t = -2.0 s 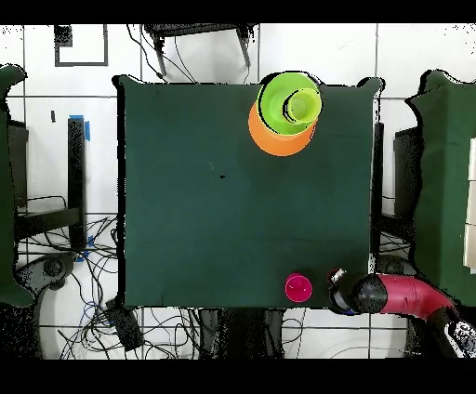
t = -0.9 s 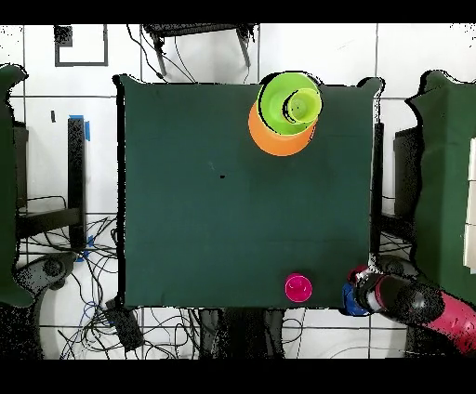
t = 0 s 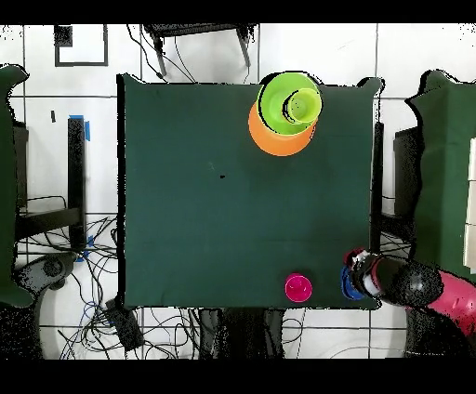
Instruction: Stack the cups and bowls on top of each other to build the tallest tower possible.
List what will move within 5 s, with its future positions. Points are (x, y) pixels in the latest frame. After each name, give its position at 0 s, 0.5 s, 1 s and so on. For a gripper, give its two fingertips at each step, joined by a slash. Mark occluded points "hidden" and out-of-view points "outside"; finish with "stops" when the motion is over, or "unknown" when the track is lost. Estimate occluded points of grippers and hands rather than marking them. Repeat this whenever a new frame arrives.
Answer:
blue bowl: (361, 280) (351, 263) (349, 241) (357, 233) (372, 238) (380, 237) (385, 220) (384, 201) (375, 176) (362, 154) (346, 139)
gripper: (345, 261)/(345, 261) (336, 245)/(336, 245) (338, 222)/(338, 222) (348, 219)/(348, 219) (362, 232)/(362, 232) (368, 221)/(368, 221) (374, 201)/(374, 201) (370, 181)/(370, 181) (360, 157)/(360, 157) (344, 133)/(344, 133) (329, 124)/(329, 124)

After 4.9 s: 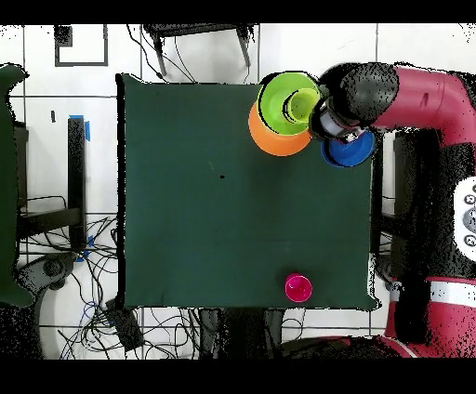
blue bowl: (348, 141) (338, 136) (336, 137) (336, 139) (337, 143) (342, 144) (351, 135) (352, 120) (343, 107) (332, 105) (327, 106)
gripper: (334, 126)/(334, 126) (324, 122)/(324, 122) (323, 123)/(323, 123) (323, 124)/(323, 124) (322, 131)/(322, 131) (327, 133)/(327, 133) (340, 122)/(340, 122) (342, 101)/(342, 101) (329, 90)/(329, 90) (316, 89)/(316, 89) (313, 92)/(313, 92)

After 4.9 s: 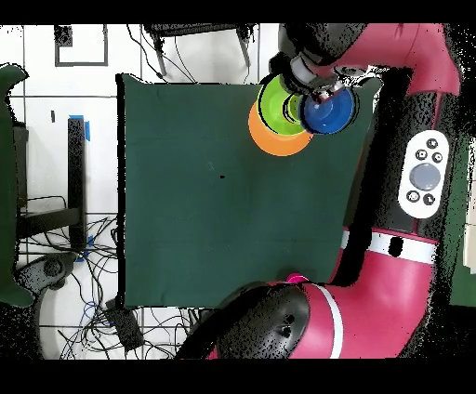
blue bowl: (328, 106) (322, 106) (318, 100) (326, 94) (324, 90) (314, 88) (310, 90) (311, 91) (315, 92) stops
gripper: (313, 92)/(313, 92) (307, 91)/(307, 91) (304, 84)/(304, 84) (311, 76)/(311, 76) (311, 72)/(311, 72) (300, 70)/(300, 70) (297, 73)/(297, 73) (298, 74)/(298, 74) (301, 75)/(301, 75) stops

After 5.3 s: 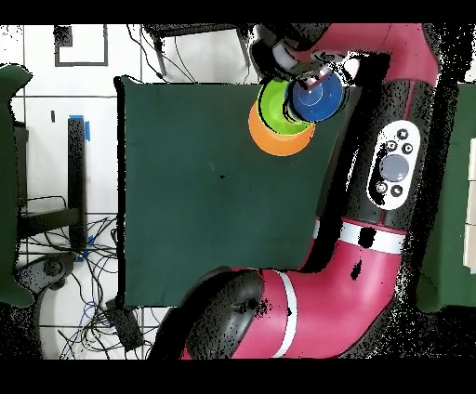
blue bowl: (316, 95) (315, 97) (317, 98) (318, 97) (317, 96) (313, 96) (310, 96) (311, 99) stops
gripper: (303, 77)/(303, 77) (301, 79)/(301, 79) (303, 82)/(303, 82) (305, 80)/(305, 80) (305, 78)/(305, 78) (301, 79)/(301, 79) (296, 77)/(296, 77) (291, 70)/(300, 83) (294, 70)/(305, 85) stops

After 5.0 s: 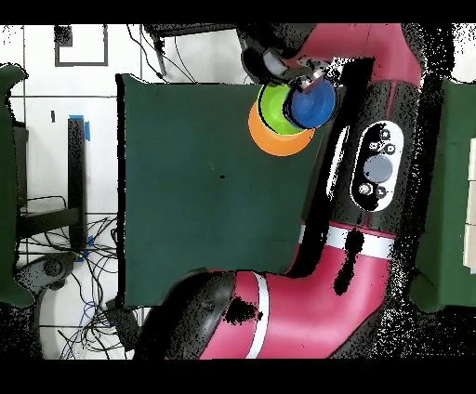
gripper: (296, 72)/(307, 86) (293, 71)/(304, 85) (294, 70)/(305, 85) (294, 70)/(305, 85) (292, 70)/(304, 84) (286, 70)/(297, 85) (281, 72)/(293, 86) (283, 75)/(295, 88) (291, 77)/(302, 91) (291, 78)/(302, 92) (289, 70)/(301, 85)

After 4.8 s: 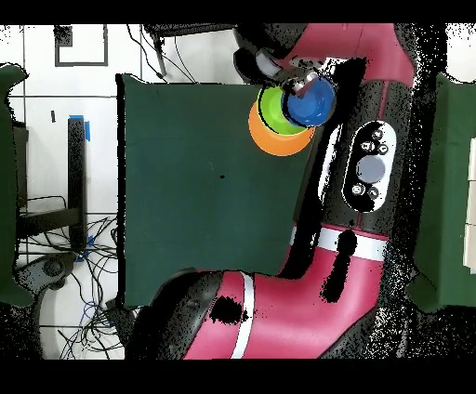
gripper: (289, 76)/(300, 90) (289, 71)/(301, 86) (288, 95)/(300, 112) (281, 115)/(293, 131) (274, 143)/(285, 158) (271, 173)/(281, 186) (268, 198)/(278, 211) (270, 219)/(279, 232) (283, 232)/(292, 244) (296, 240)/(304, 252) (293, 252)/(301, 264)

